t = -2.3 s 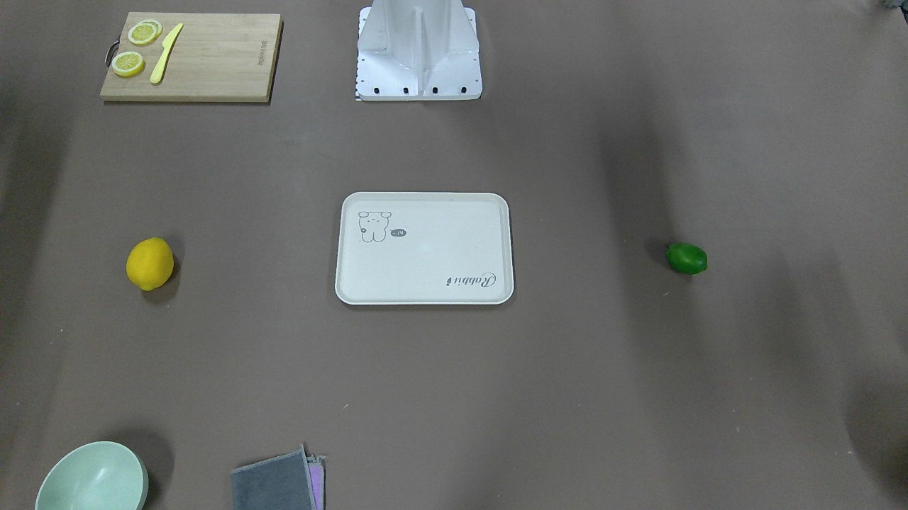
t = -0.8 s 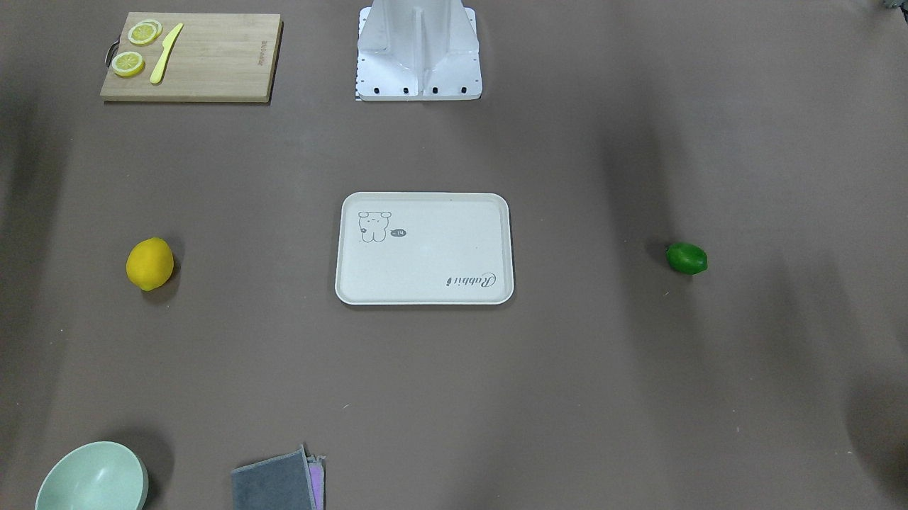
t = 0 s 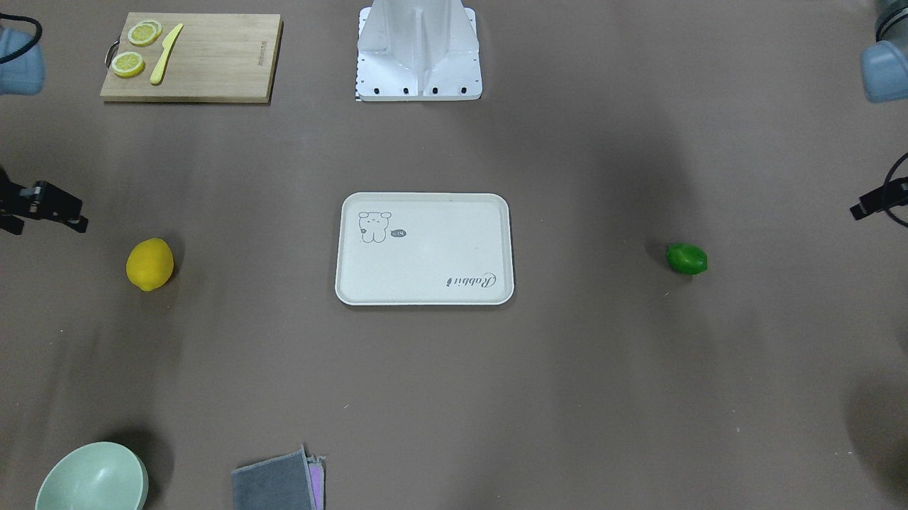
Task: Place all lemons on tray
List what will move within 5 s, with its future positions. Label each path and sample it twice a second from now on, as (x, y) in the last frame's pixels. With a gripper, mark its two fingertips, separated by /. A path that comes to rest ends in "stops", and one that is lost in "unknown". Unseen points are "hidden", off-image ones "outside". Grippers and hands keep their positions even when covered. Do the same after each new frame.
yellow lemon: (150, 264) (150, 264) (150, 264) (150, 264) (150, 264) (177, 265) (215, 268) (277, 264) (369, 249) (378, 246) (383, 244)
green lime: (687, 258) (687, 258) (687, 258) (687, 258) (687, 258) (706, 256) (734, 253) (774, 251) (818, 254) (777, 263) (731, 265)
robot's left gripper: (898, 203)/(850, 216) (793, 244)/(747, 263) (740, 261)/(698, 282) (721, 251)/(683, 273) (707, 244)/(674, 265) (695, 244)/(671, 258) (712, 242)/(691, 254) (791, 239)/(768, 251) (832, 241)/(806, 252) (798, 251)/(770, 261) (727, 249)/(700, 257)
robot's right gripper: (88, 226)/(30, 229) (137, 235)/(81, 239) (165, 245)/(112, 248) (176, 252)/(124, 255) (179, 255)/(128, 257) (175, 260)/(138, 262) (191, 265)/(156, 267) (313, 259)/(280, 260) (399, 246)/(366, 245) (405, 242)/(362, 240) (322, 243)/(267, 235)

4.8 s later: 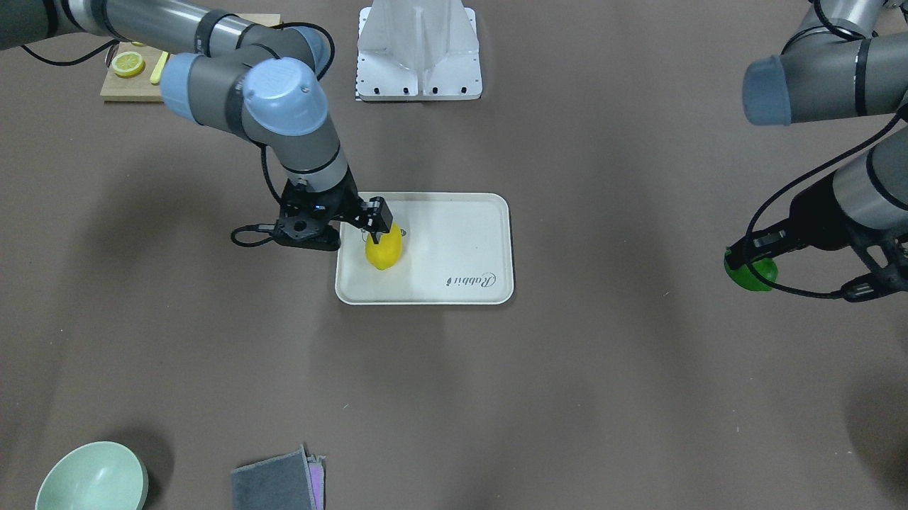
green lime: (751, 269) (696, 259) (613, 263) (531, 268) (508, 263) (485, 259) (471, 257) stops
robot's left gripper: (759, 256)/(731, 264) (676, 241)/(649, 248) (591, 243)/(562, 250) (540, 255)/(512, 262) (501, 253)/(475, 261) (484, 250)/(459, 256) (491, 246)/(448, 255) (583, 243)/(534, 252) (738, 229)/(686, 234) (836, 208)/(785, 215) (893, 191)/(845, 197)
robot's right gripper: (378, 242)/(327, 237) (140, 228)/(77, 220) outside outside outside stops

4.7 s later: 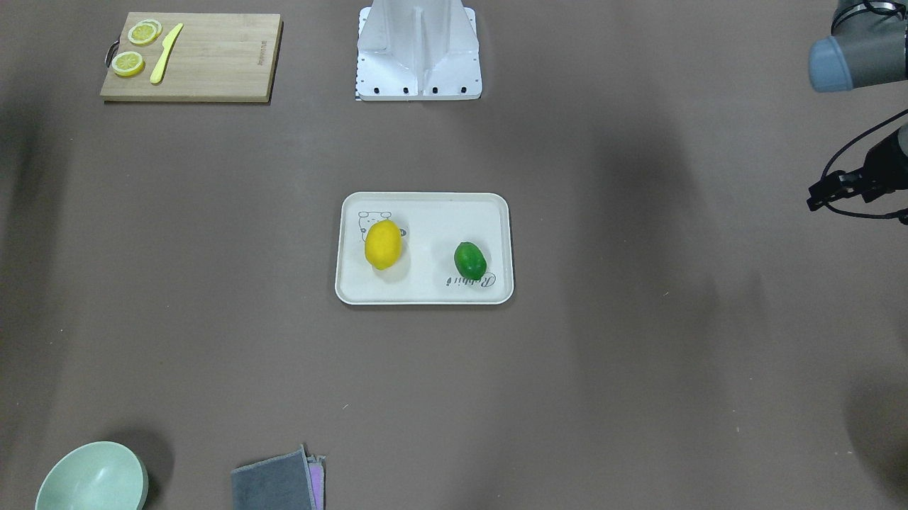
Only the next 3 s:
robot's left gripper: (862, 199)/(811, 206) (905, 187)/(857, 193) outside/(875, 173) outside/(903, 151) outside outside outside

